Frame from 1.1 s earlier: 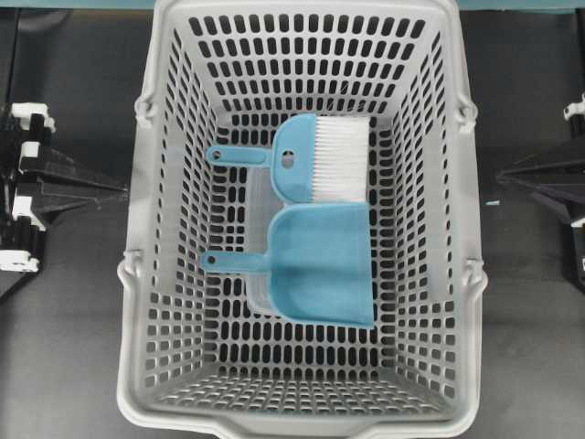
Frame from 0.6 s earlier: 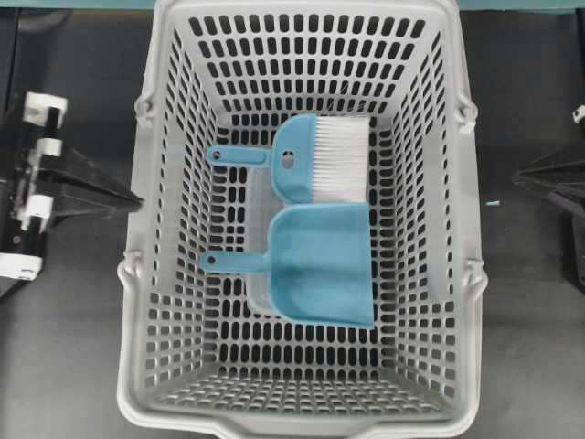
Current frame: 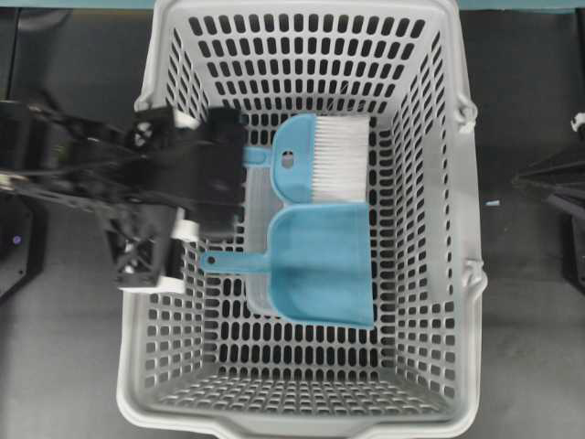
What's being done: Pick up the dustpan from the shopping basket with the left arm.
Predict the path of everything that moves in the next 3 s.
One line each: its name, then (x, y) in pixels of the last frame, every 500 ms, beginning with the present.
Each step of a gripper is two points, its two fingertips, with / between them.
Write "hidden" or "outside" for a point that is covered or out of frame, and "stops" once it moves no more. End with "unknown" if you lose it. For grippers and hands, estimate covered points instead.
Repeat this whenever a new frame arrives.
blue plastic dustpan: (308, 263) (308, 263) (308, 263) (309, 266) (310, 252) (312, 235) (318, 222)
robot's left gripper: (236, 221)/(235, 228) (262, 215)/(255, 287) (259, 228)/(252, 294) (257, 252)/(255, 281) (254, 239)/(252, 267) (249, 216)/(246, 248) (256, 207)/(254, 239)
robot's right gripper: (534, 186)/(532, 169) (542, 218)/(526, 146) (541, 220)/(525, 149) (542, 222)/(527, 152) stops

